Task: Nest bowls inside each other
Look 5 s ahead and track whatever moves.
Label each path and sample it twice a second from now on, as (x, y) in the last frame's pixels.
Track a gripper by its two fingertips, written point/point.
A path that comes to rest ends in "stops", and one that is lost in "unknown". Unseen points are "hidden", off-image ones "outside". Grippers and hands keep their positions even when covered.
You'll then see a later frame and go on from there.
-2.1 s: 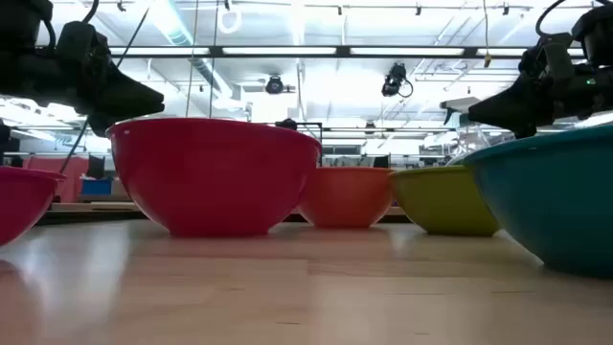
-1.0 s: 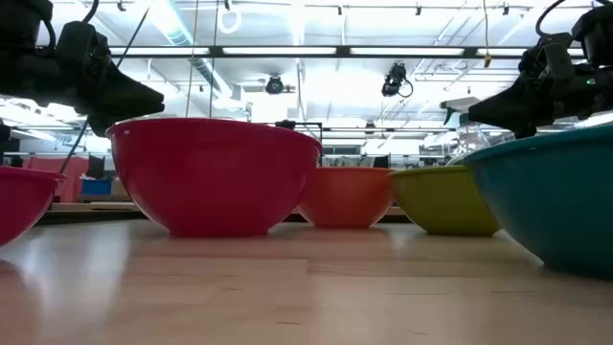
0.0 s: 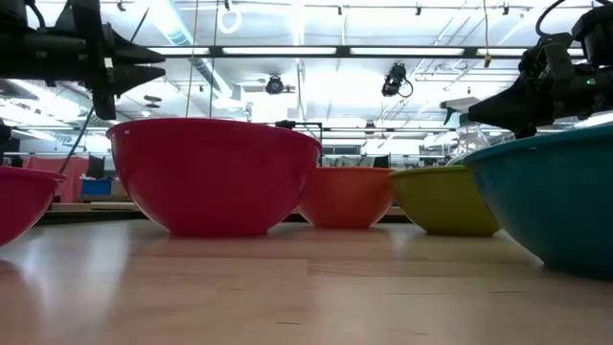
orange bowl: (344, 197) (344, 197) (344, 197) (344, 197) (344, 197) (344, 197) (347, 196) (351, 197) (309, 133) (268, 69) hidden
olive green bowl: (455, 200) (455, 200) (455, 200) (455, 200) (455, 200) (455, 200) (455, 200) (486, 200) stops
robot's left gripper: (164, 69)/(164, 58) (158, 43)/(156, 30) (150, 26)/(146, 11) (149, 59)/(149, 46) (174, 97)/(178, 87) (186, 103)/(198, 91) (190, 103)/(203, 92) (199, 91)/(211, 77) (204, 80)/(214, 64) (216, 39)/(222, 21) (220, 34)/(225, 14)
robot's right gripper: (469, 113)/(468, 118) (468, 63)/(468, 71) (473, 45)/(471, 54) (429, 78)/(431, 85) (392, 117)/(397, 120) (383, 166)/(401, 173) (387, 196)/(396, 199) (377, 184)/(379, 185) (340, 114)/(341, 115) (290, 77)/(291, 79) (274, 122)/(275, 123)

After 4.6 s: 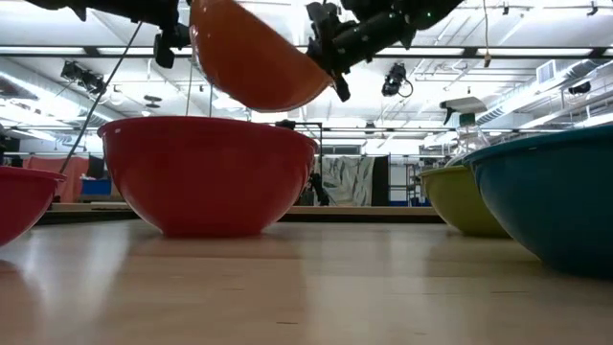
large red bowl: (208, 175) (218, 176) (227, 176) stops
olive green bowl: (486, 200) (486, 200) (486, 200) (486, 200) (486, 200) (486, 200) (438, 171) (358, 99) (276, 60) hidden hidden
robot's left gripper: (218, 34)/(223, 15) (222, 31)/(226, 11) (223, 35)/(227, 14) (223, 44)/(228, 24) (228, 53)/(234, 34) (219, 78)/(226, 62) (207, 92)/(215, 79) (181, 48)/(187, 35) (181, 42)/(186, 29) (185, 38)/(188, 21) (187, 52)/(191, 35)
robot's right gripper: (285, 77)/(286, 80) (272, 132)/(273, 134) (275, 131)/(284, 147) (363, 132)/(373, 141) (443, 158)/(439, 163) (465, 195)/(461, 196) (438, 167)/(438, 168) (378, 110)/(379, 112) (279, 115)/(281, 118) (285, 115)/(297, 135) (455, 113)/(449, 138)

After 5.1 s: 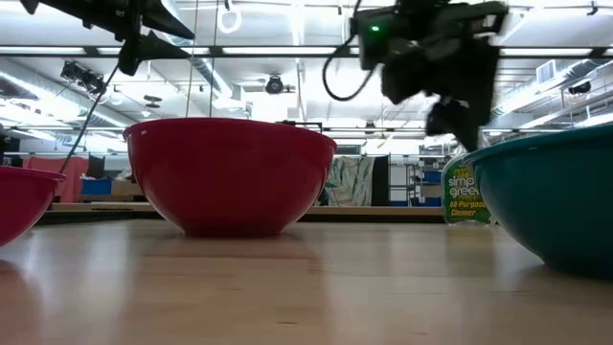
teal bowl: (586, 200) (586, 200) (607, 196) (498, 109) (318, 89) hidden hidden hidden hidden hidden hidden
small pink bowl: (2, 208) (2, 208) (2, 208) (2, 208) (2, 208) (2, 208) (2, 208) (3, 208) (48, 49) (127, 22) (176, 35)
robot's left gripper: (189, 55)/(193, 39) (190, 58)/(195, 42) (191, 58)/(195, 42) (195, 46)/(199, 29) (186, 59)/(187, 42) (84, 69)/(76, 34) outside/(3, 120) outside (6, 121)/(7, 120) (164, 43)/(164, 43) (166, 59)/(167, 58)
robot's right gripper: (487, 125)/(477, 150) (557, 137)/(533, 165) (604, 200)/(597, 203) (497, 141)/(496, 142) (327, 95)/(328, 97) (270, 140)/(274, 146) (299, 95)/(304, 103) (315, 78)/(320, 85) (317, 79)/(322, 86) (316, 87)/(319, 96) (270, 133)/(274, 138)

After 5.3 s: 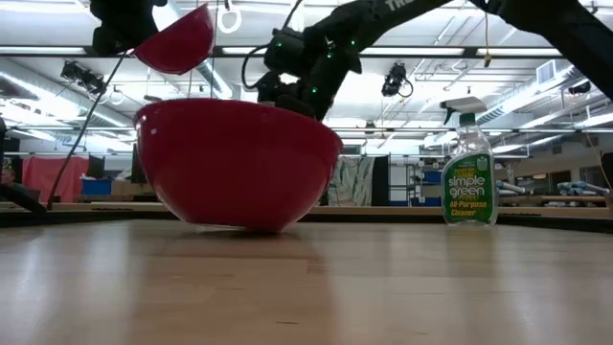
large red bowl: (238, 165) (241, 176) (243, 176) (248, 175) stops
small pink bowl: (175, 41) (181, 57) (243, 123) hidden hidden hidden hidden hidden hidden hidden hidden
robot's left gripper: (165, 61)/(166, 61) (172, 71)/(172, 70) (232, 154)/(232, 153) (232, 177)/(243, 168) (229, 111)/(238, 101) (202, 88)/(206, 80) (180, 54)/(183, 44) (179, 75)/(181, 63) (162, 80)/(163, 67) (162, 83)/(163, 70) (171, 117)/(172, 103)
robot's right gripper: (275, 170)/(278, 172) (283, 137)/(287, 141) (323, 96)/(328, 101) (333, 86)/(337, 92) (340, 85)/(344, 93) (381, 72)/(384, 84) (442, 53)/(445, 64) (462, 83)/(465, 94) (481, 88)/(484, 99) (470, 104)/(472, 115) (470, 105)/(472, 116)

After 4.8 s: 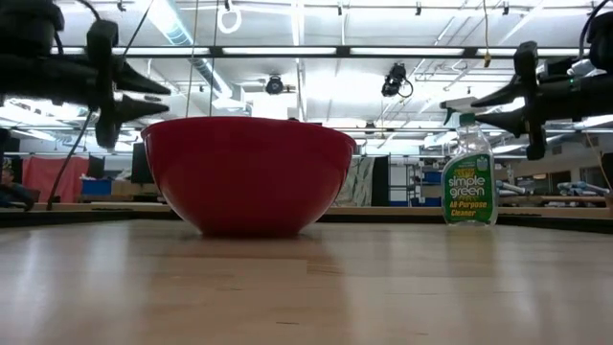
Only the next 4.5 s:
robot's left gripper: (168, 104)/(169, 91) (171, 122)/(172, 109) (172, 125)/(172, 121) stops
robot's right gripper: (472, 108)/(474, 118) (467, 109)/(469, 118) (467, 120)/(470, 122) (466, 115)/(467, 118) stops

